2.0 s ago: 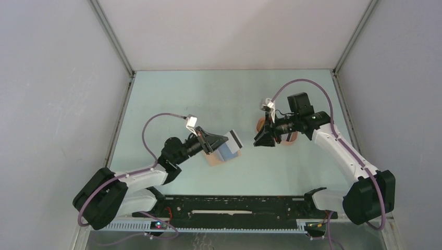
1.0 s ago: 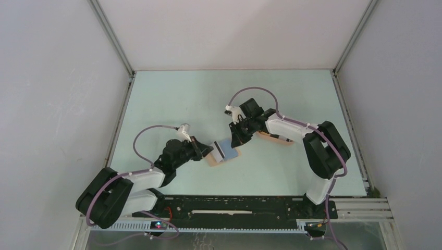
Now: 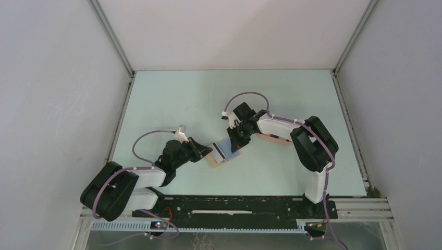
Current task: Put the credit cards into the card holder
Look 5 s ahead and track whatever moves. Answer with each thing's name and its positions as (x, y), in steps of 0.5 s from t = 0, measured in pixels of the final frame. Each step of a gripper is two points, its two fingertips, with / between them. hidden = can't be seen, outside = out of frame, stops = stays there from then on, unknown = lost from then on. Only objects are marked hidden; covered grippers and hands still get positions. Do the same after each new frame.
robot's right gripper: (232, 152)/(232, 152) (232, 153)/(232, 153) (232, 152)/(232, 152) (232, 153)/(232, 153) (232, 153)/(232, 153) (232, 153)/(232, 153) (232, 153)/(232, 153) (234, 148)/(235, 147) (239, 147)/(242, 146) (237, 149)/(240, 148) (237, 150)/(239, 149)

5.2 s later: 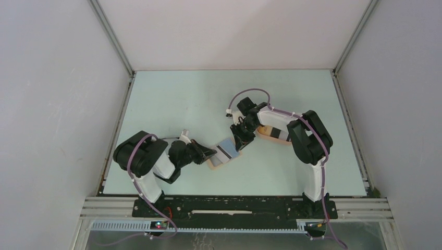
white card with black stripe: (222, 154) (225, 152) (227, 151) (228, 150) hidden hidden hidden hidden hidden (225, 146) (225, 145)
robot's left gripper: (216, 151)/(216, 151) (218, 149)/(218, 149) (221, 147)/(221, 147) (220, 148)/(222, 146) (218, 148)/(221, 145) (218, 148)/(221, 145) (218, 147)/(221, 144) (218, 146)/(220, 143) (218, 146)/(220, 143) (218, 146)/(218, 146) (218, 146)/(218, 146)
robot's right gripper: (237, 150)/(239, 149) (237, 151)/(239, 150) (236, 151)/(239, 150) (236, 149)/(239, 147) (229, 149)/(230, 149) (213, 160)/(213, 160) (216, 155)/(216, 155) (219, 150)/(219, 150) (223, 153)/(223, 149) (231, 148)/(233, 146) (231, 149)/(234, 147)

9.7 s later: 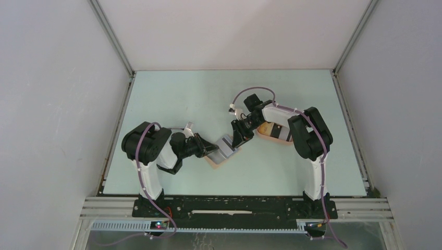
white card with black stripe: (226, 146) (225, 146) (225, 146) (223, 146) (223, 146) (220, 150) (218, 152) (216, 154) stops
robot's left gripper: (218, 147)/(218, 147) (218, 147)/(219, 146) (217, 147)/(219, 145) (217, 148)/(219, 145) (214, 149)/(217, 146) (214, 150)/(215, 149) (210, 156)/(212, 155) (208, 149)/(209, 148) (201, 145)/(204, 144) (194, 134)/(200, 135) (177, 116)/(194, 120)
robot's right gripper: (232, 148)/(235, 147) (231, 148)/(233, 148) (229, 149)/(231, 149) (224, 154)/(226, 153) (224, 154)/(226, 153) (221, 158)/(223, 156) (220, 160)/(222, 158) (221, 159)/(223, 157) (223, 152)/(224, 149) (245, 123)/(249, 115) (267, 114)/(279, 109)

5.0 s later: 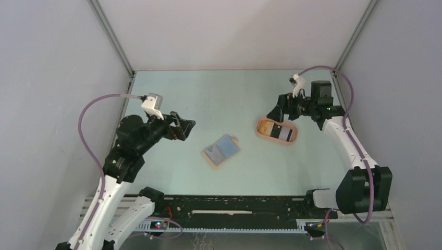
robot's left gripper: (177, 117)/(195, 121) (171, 124)/(190, 127) (172, 124)/(190, 127) stops
robot's right gripper: (267, 116)/(279, 111) (266, 115)/(274, 119) (268, 122)/(274, 126) (267, 122)/(273, 127) (266, 121)/(270, 126) (264, 120)/(268, 124) (261, 120)/(265, 126) (258, 119)/(261, 123) (256, 122)/(260, 125) (255, 124)/(259, 128) (255, 126)/(260, 129)

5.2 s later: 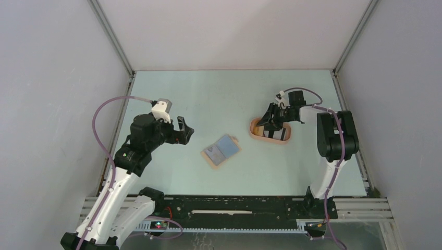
black card: (269, 130) (269, 129) (269, 128) (270, 127) (274, 124) (274, 117) (251, 131) (246, 139) (243, 144) (241, 149) (241, 150)
robot's left gripper: (175, 126)/(193, 130) (175, 126)/(193, 130) (174, 126)/(193, 130) (174, 126)/(193, 130) (174, 126)/(192, 130) (193, 137)/(205, 139) (215, 139)/(221, 150) (223, 139)/(228, 152) (229, 143)/(231, 149) (234, 149)/(234, 149) (235, 149)/(235, 149)
robot's right gripper: (257, 125)/(261, 128) (262, 123)/(265, 126) (265, 125)/(266, 126) (269, 125)/(269, 125) (275, 122)/(275, 122) (277, 116)/(277, 116) (251, 129)/(251, 129) (240, 143)/(240, 143) (241, 147)/(241, 147) stops

